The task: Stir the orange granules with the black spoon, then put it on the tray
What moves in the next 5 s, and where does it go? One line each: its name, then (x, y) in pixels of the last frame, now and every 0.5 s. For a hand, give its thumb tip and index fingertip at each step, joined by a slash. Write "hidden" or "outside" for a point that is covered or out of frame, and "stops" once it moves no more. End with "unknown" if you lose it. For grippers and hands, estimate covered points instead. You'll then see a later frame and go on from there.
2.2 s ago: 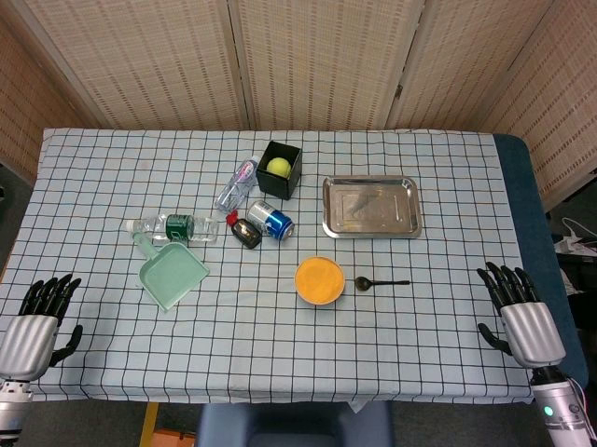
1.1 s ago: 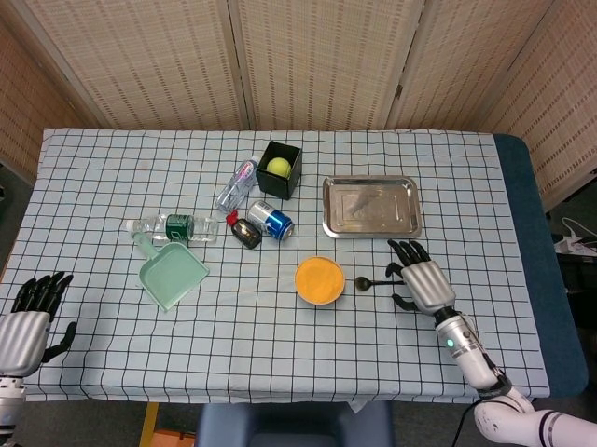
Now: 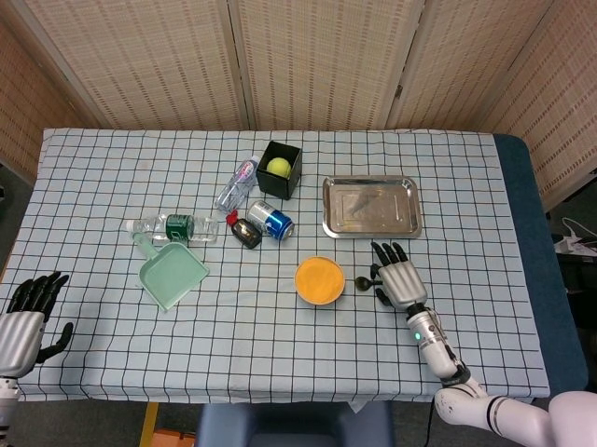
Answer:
black spoon: (381, 283) (381, 283) (382, 284) (376, 276) (347, 265) (329, 270) stops
right robot hand: (378, 290)/(373, 278) (376, 288)/(373, 282) (376, 286)/(374, 282) (368, 278)/(367, 274) (341, 267)/(339, 262) (323, 272)/(320, 265) (330, 277)/(324, 265) (347, 273)/(341, 259) (357, 264)/(352, 252) (352, 260)/(348, 250) (350, 259)/(346, 250)

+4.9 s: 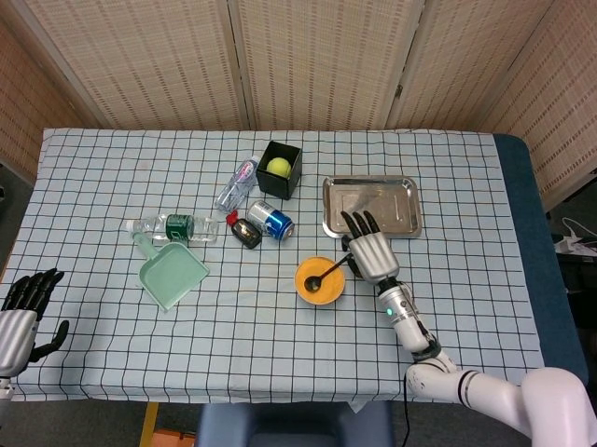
black spoon: (328, 271) (329, 271) (328, 270) (327, 268) (329, 264) (337, 255) (340, 252) (339, 252) (330, 265) (327, 275) (334, 265)
right robot hand: (350, 259)/(345, 250) (351, 260)/(347, 252) (350, 260)/(347, 253) (350, 260)/(348, 253) (353, 257)/(350, 250) (357, 248)/(354, 242) (356, 247)/(352, 241) (351, 249)/(347, 243) (337, 263)/(334, 258) (335, 274)/(330, 269) (343, 263)/(339, 257)

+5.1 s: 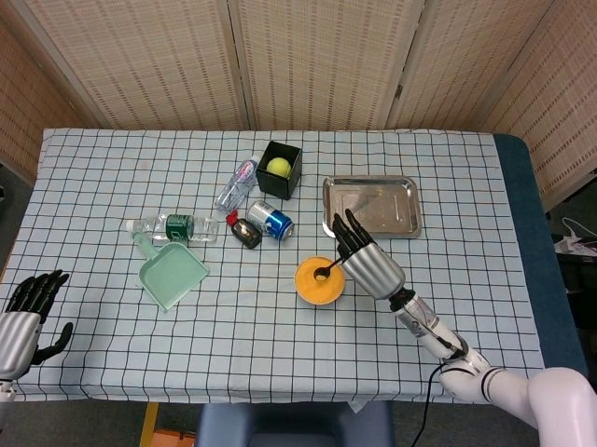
black spoon: (335, 263) (335, 252) (328, 266) (328, 272) (331, 274) (333, 268) (332, 267) (329, 274) (330, 271) (334, 261) (337, 252)
right robot hand: (345, 261)/(340, 255) (337, 255)/(332, 250) (332, 267)/(328, 262) (333, 271)/(329, 265) (334, 273)/(329, 267) (334, 269)/(330, 263) (335, 268)/(330, 263) (333, 273)/(329, 268) (332, 271)/(328, 266) (336, 262)/(331, 256) (339, 254)/(335, 248)

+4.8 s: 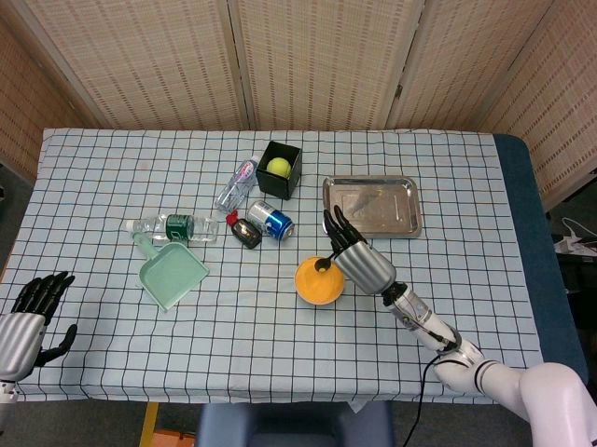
black spoon: (336, 253) (339, 250) (332, 258) (326, 268) (332, 266) (335, 267) (334, 267) (343, 244) (366, 221) stops
right robot hand: (339, 255)/(334, 250) (340, 252)/(336, 247) (333, 261)/(328, 255) (329, 270)/(325, 264) (337, 266)/(332, 260) (339, 268)/(333, 263) (339, 268)/(332, 264) (357, 242)/(353, 236) (390, 217)/(387, 209) (397, 214)/(395, 204) (399, 213)/(398, 194)

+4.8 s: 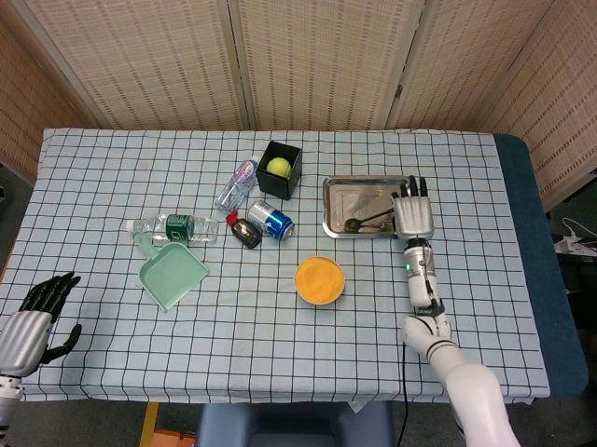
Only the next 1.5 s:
right robot hand: (396, 211)/(395, 201) (404, 214)/(404, 183) (447, 273)/(452, 232) (481, 320)/(490, 272)

